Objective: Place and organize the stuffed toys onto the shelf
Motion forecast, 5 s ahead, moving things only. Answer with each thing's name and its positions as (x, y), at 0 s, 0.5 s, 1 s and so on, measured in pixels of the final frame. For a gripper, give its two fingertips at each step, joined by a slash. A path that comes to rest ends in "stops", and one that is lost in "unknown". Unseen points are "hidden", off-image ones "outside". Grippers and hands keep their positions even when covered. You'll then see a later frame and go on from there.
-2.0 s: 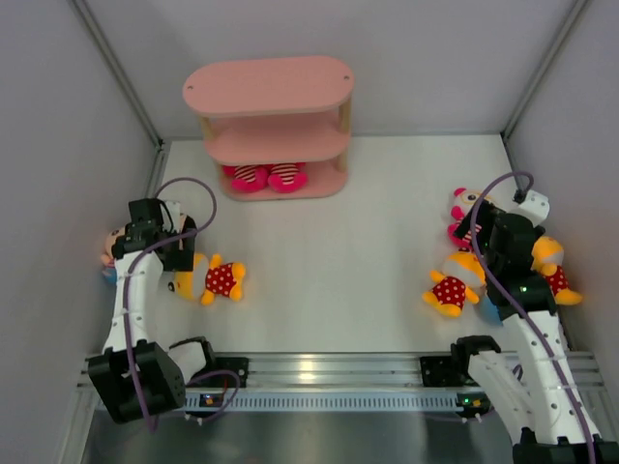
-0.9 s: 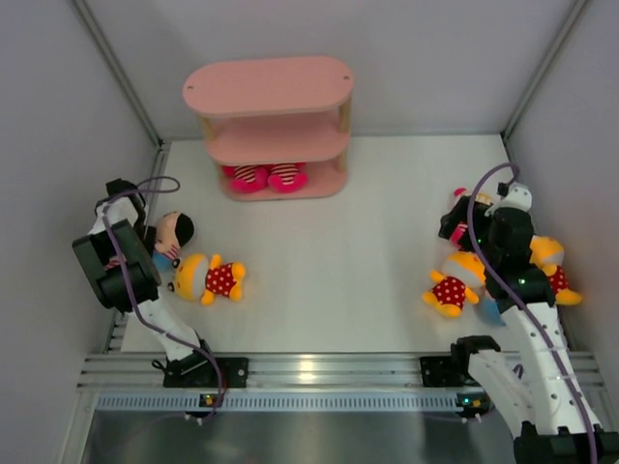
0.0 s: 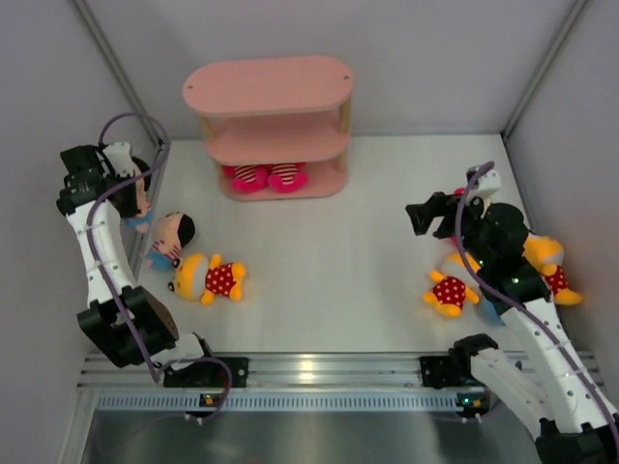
boy doll in striped shirt and blue shorts: (135, 191) (202, 177) (217, 188) (223, 193) (232, 203) (235, 206) (248, 190) (266, 151) (249, 162) (239, 161) (219, 122)
robot's left gripper: (135, 210)/(136, 210) (213, 200)/(213, 200) (222, 210)/(222, 210) (225, 216)/(225, 216) (232, 222)/(232, 222) (232, 228)/(232, 228) (215, 209)/(235, 226) (205, 192)/(219, 235) (213, 184)/(222, 221) (219, 183)/(225, 210) (213, 178)/(213, 178)
robot's right gripper: (407, 206)/(437, 202) (269, 243)/(287, 208) (224, 224)/(241, 190) (242, 199)/(256, 173) (230, 187)/(236, 159) (229, 194)/(231, 183) (260, 164)/(261, 163) (279, 122)/(279, 121) (257, 140)/(256, 140) (249, 133)/(249, 133) (245, 131)/(245, 128)

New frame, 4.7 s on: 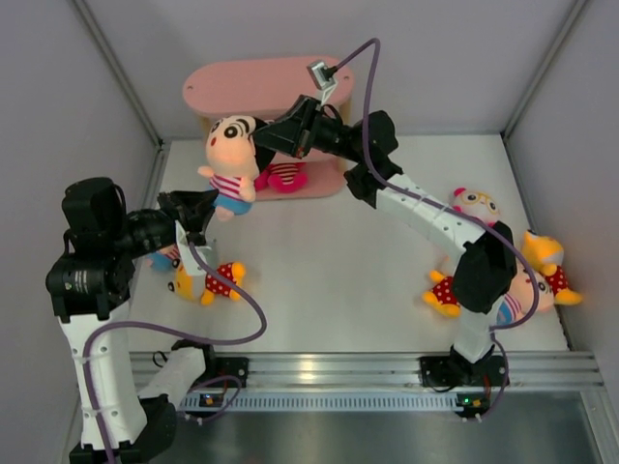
boy doll in striped shirt and blue shorts: (235, 163) (211, 101) (196, 58) (206, 60) (217, 64) stops
robot's left gripper: (221, 192)/(222, 196) (200, 147)/(200, 147) (180, 79)/(180, 79) (214, 82)/(214, 82) (211, 84)/(211, 84) (210, 80)/(217, 93) (162, 67)/(196, 100) (149, 237)/(167, 263) (122, 268)/(137, 283) (140, 253)/(151, 269) (153, 251)/(155, 253)
robot's right gripper: (245, 137)/(245, 137) (261, 125)/(267, 122) (308, 133)/(326, 126) (319, 155)/(339, 148) (323, 155)/(344, 146) (324, 157)/(346, 149) (325, 163)/(347, 154) (318, 176)/(338, 167) (318, 182)/(337, 173) (315, 183)/(334, 176) (313, 182)/(333, 175)

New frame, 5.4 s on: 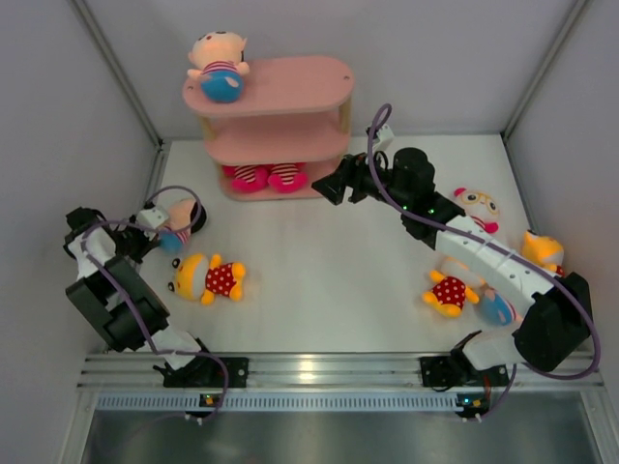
boy doll in striped shirt and blue shorts: (182, 224) (210, 231) (238, 238) (246, 242) (246, 241) (244, 239) (253, 235) (270, 230) (258, 220) (250, 218) (248, 204)
robot's left gripper: (160, 243)/(160, 243) (157, 217)/(157, 217) (212, 214)/(212, 214) (224, 224)/(224, 224) (227, 226)/(227, 226) (230, 228)/(230, 228) (223, 216)/(230, 246) (228, 204)/(230, 239) (235, 220)/(230, 253) (234, 222)/(229, 246) (232, 224)/(232, 224)
robot's right gripper: (314, 183)/(333, 175) (305, 189)/(325, 181) (268, 234)/(282, 206) (264, 258)/(271, 221) (261, 265)/(267, 230) (260, 246)/(261, 244) (276, 235)/(276, 233) (292, 230)/(292, 228) (275, 216)/(274, 215) (264, 214)/(263, 212) (264, 217)/(261, 203)

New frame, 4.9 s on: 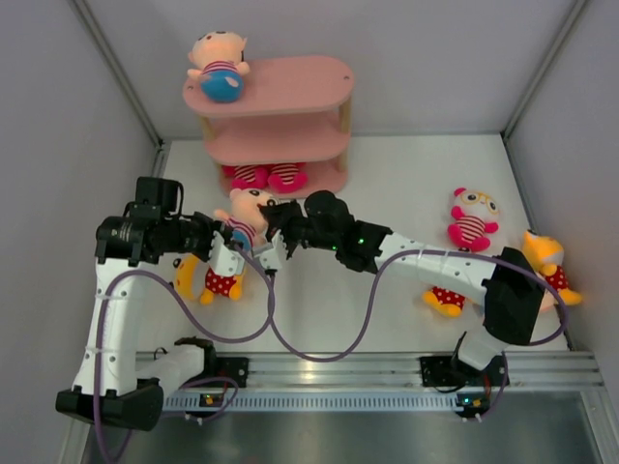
boy doll in striped shirt and blue shorts: (246, 218) (256, 165) (278, 82) (296, 60) (274, 62) (266, 59) stops
boy doll in striped shirt and blue shorts: (516, 295) (516, 295) (516, 295) (516, 295) (516, 295) (516, 295) (516, 295) (516, 295) (516, 295) (517, 293) (521, 272)
robot's left gripper: (233, 232)/(233, 232) (236, 182)/(236, 182) (264, 102)/(264, 102) (289, 78)/(289, 78) (271, 81)/(271, 81) (263, 76)/(269, 90) (253, 66)/(270, 100) (250, 76)/(276, 115) (248, 87)/(273, 126) (250, 94)/(274, 133) (246, 102)/(270, 142)
robot's right gripper: (260, 214)/(260, 212) (299, 227)/(309, 197) (335, 225)/(357, 197) (350, 233)/(375, 205) (348, 237)/(373, 208) (343, 239)/(370, 208) (380, 204)/(417, 196) (491, 256)/(507, 287) (507, 290)/(508, 322) (496, 301)/(499, 331) (511, 305)/(511, 306)

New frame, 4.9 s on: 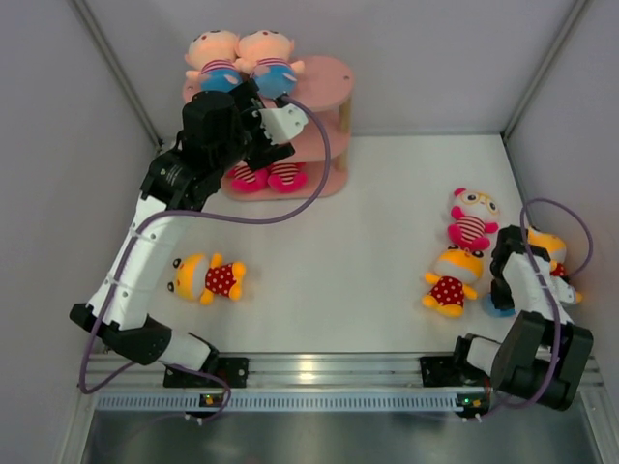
boy doll in striped shirt and blue shorts: (517, 289) (538, 202) (420, 89) (327, 123) (323, 223) (311, 247) (311, 247) (311, 246) (311, 245) (312, 245) (315, 225)
robot's left gripper: (247, 100)/(271, 139) (253, 136)/(274, 174) (246, 159)/(262, 204) (256, 142)/(269, 188) (252, 163)/(265, 205) (209, 257)/(229, 286) (185, 253)/(216, 265) (187, 253)/(218, 263) stops
robot's right gripper: (505, 308)/(505, 309) (550, 235)/(551, 237) (424, 117)/(425, 118) (337, 145)/(338, 146) (338, 251)/(339, 252) (316, 259)/(339, 263) (325, 231)/(339, 204) (335, 289)/(325, 266) (333, 276)/(323, 257) (331, 270)/(322, 253) (324, 243)/(324, 242)

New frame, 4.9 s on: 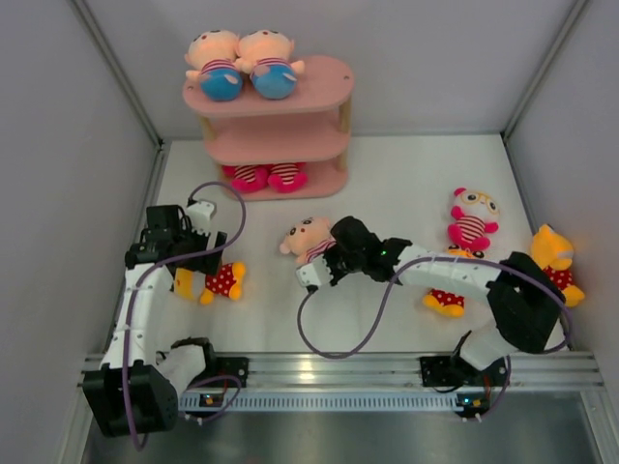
boy doll in striped shirt and blue shorts: (312, 246) (335, 88) (329, 68) (326, 56) stops
yellow plush in red polka-dot dress: (454, 280) (454, 280) (454, 280) (454, 280) (454, 280) (454, 280) (454, 280) (454, 280) (450, 283) (436, 280) (388, 259)
robot's left gripper: (190, 255)/(220, 264) (191, 254)/(222, 264) (194, 254)/(224, 264) (196, 254)/(225, 264) (195, 254)/(225, 264) (195, 254)/(225, 265) (196, 255)/(225, 266) (197, 255)/(226, 266) (197, 255)/(225, 266) (197, 255)/(226, 266) (226, 200)/(244, 228)
robot's right gripper: (325, 255)/(324, 255) (345, 118)/(345, 117) (332, 79)/(333, 78) (322, 85)/(325, 75) (316, 95)/(325, 65) (316, 98)/(330, 55) (346, 102)/(388, 56) (404, 166)/(441, 165) (458, 224)/(485, 247) (453, 260)/(459, 265) (391, 222)/(392, 223)

